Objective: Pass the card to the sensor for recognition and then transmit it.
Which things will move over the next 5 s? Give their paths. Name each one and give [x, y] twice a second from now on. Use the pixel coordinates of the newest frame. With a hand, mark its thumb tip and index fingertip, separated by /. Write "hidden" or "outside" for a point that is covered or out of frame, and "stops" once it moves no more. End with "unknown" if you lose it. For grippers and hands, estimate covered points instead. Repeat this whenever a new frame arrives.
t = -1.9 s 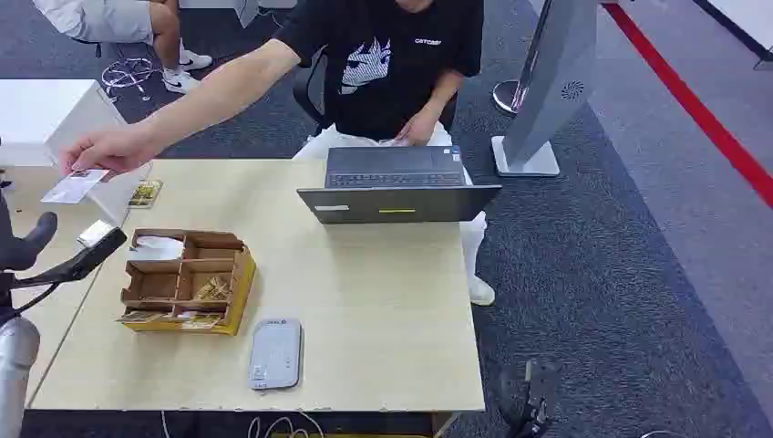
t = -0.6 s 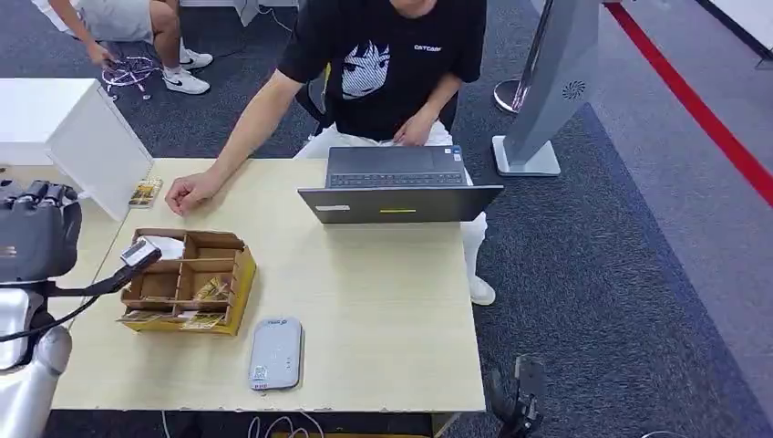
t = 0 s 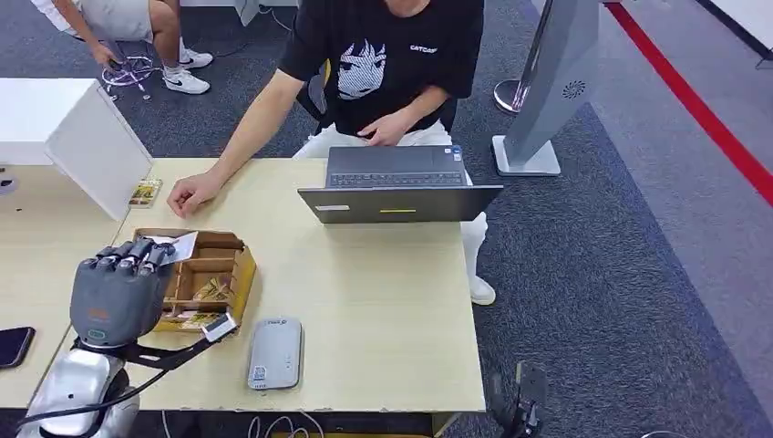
white card: [176, 248] [184, 249] [284, 319] [275, 333] [266, 346] [257, 359] [257, 352] [236, 317] [218, 285] [201, 268] [174, 248]
left robot hand: [165, 261]/[170, 248] [173, 263]/[176, 249] [273, 330]/[284, 313] [264, 340]/[274, 323] [256, 350]/[265, 334] [248, 359]/[255, 344] [247, 354]/[252, 340] [228, 328]/[236, 315] [205, 297]/[212, 282] [188, 280]/[194, 267] [161, 260]/[165, 248]
right robot hand: [496, 375]/[519, 364] [498, 378]/[521, 368] [496, 376]/[519, 368] [496, 379]/[519, 370] [496, 382]/[519, 373] [495, 385]/[519, 375] [494, 384]/[517, 376] stops
human hand on the left: [184, 213]/[176, 214] [184, 213]/[176, 214] [185, 213]/[178, 214] [185, 213]/[178, 214] [186, 213]/[178, 214] [186, 213]/[178, 214] [186, 213]/[178, 214] [191, 207]/[181, 208] [210, 191]/[194, 191] [206, 232]/[179, 218] [188, 257]/[156, 233]
human hand on the right: [360, 132]/[367, 144] [364, 136]/[370, 145] [380, 142]/[386, 148] [387, 98]/[382, 99] [393, 54]/[378, 51] [400, 10]/[373, 2] [401, 11]/[375, 4] [403, 12]/[376, 3] [404, 25]/[379, 15] [400, 84]/[386, 83] [396, 132]/[391, 138]

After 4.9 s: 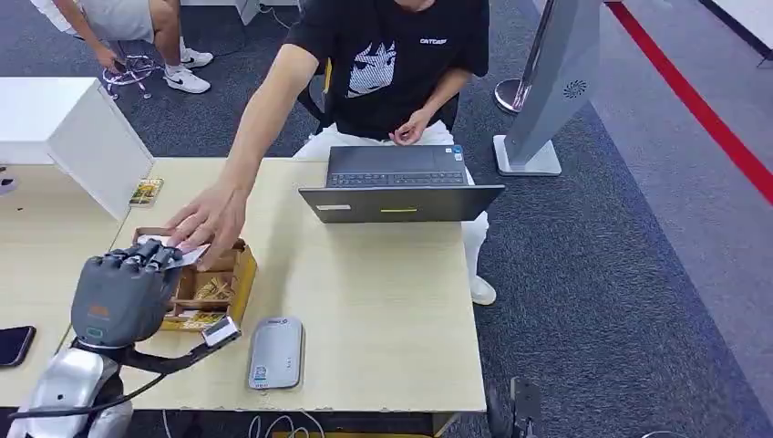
white card: [187, 255] [121, 219] [115, 218] [197, 206] [230, 191] stops
left robot hand: [174, 267]/[179, 254] [110, 232]/[109, 221] [100, 235]/[100, 223] [104, 254]/[79, 193] [173, 303]/[171, 234] [213, 334]/[222, 267] [221, 357]/[231, 289] [198, 363]/[206, 296] [167, 356]/[171, 288] [156, 347]/[156, 277] [149, 347]/[148, 277]
human hand on the left: [202, 265]/[168, 240] [135, 223]/[108, 208] [132, 221]/[106, 209] [206, 191]/[189, 195] [172, 186]/[150, 188] [157, 188]/[137, 188] [167, 189]/[156, 191] [171, 191]/[164, 193] stops

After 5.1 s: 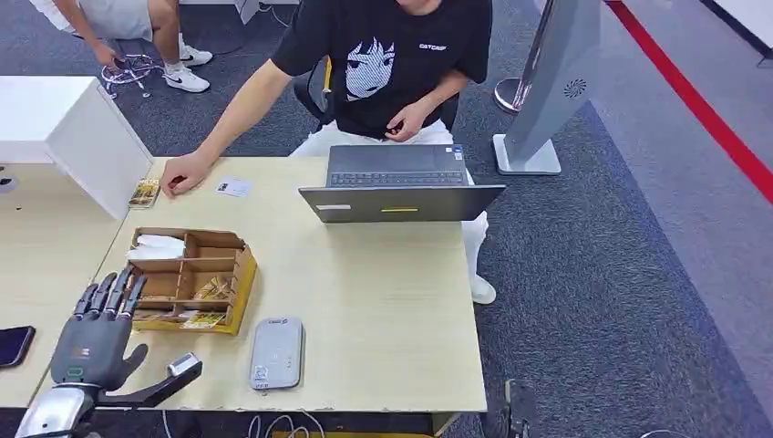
yellow patterned card: [143, 317] [143, 317] [143, 317] [139, 319] [133, 322] [133, 321] [134, 319] [136, 316] [123, 299] [90, 259] [57, 219]
left robot hand: [144, 347]/[143, 278] [135, 350]/[132, 281] [127, 341]/[127, 272] [123, 334]/[123, 265] [122, 333]/[122, 264] [122, 332]/[122, 267] [121, 327]/[123, 280] [120, 321]/[123, 294] [107, 303]/[110, 288] [76, 265]/[78, 251] [45, 228]/[45, 214]
human hand on the left: [173, 192]/[167, 195] [173, 192]/[167, 195] [173, 189]/[162, 193] [196, 223]/[157, 232] [202, 233]/[150, 243] [202, 233]/[149, 243] [202, 233]/[149, 243] [202, 233]/[150, 243] [191, 227]/[135, 234] [165, 214]/[98, 213] [138, 201]/[62, 191]

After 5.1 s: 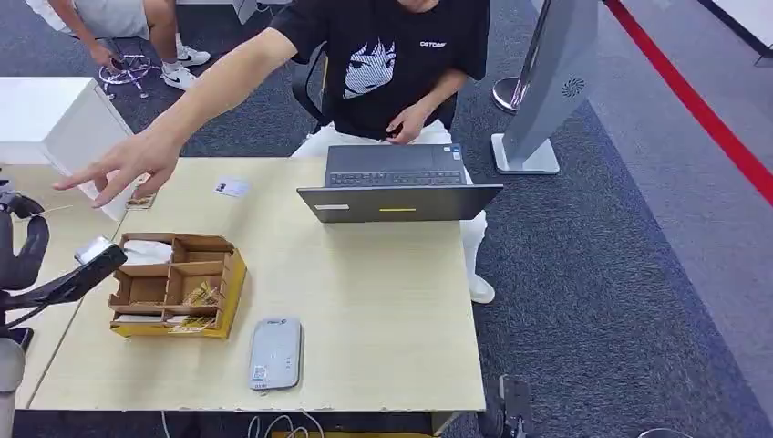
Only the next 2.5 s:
yellow patterned card: [51, 211] [107, 200] [139, 197] [138, 197] [138, 197] [144, 193]
left robot hand: [39, 220]/[39, 207] [48, 231]/[25, 183] [58, 243]/[14, 165] [58, 244]/[15, 167] [49, 308]/[5, 309] [17, 356]/[0, 384]
right robot hand: [487, 392]/[502, 379] [486, 391]/[502, 377] [486, 390]/[501, 376] [486, 390]/[501, 376] [494, 396]/[517, 387] [504, 406]/[530, 395]
human hand on the left: [133, 198]/[54, 186] [141, 196]/[98, 197] [152, 186]/[138, 198] [150, 193]/[132, 203] [150, 199]/[127, 203] [154, 201]/[130, 206]

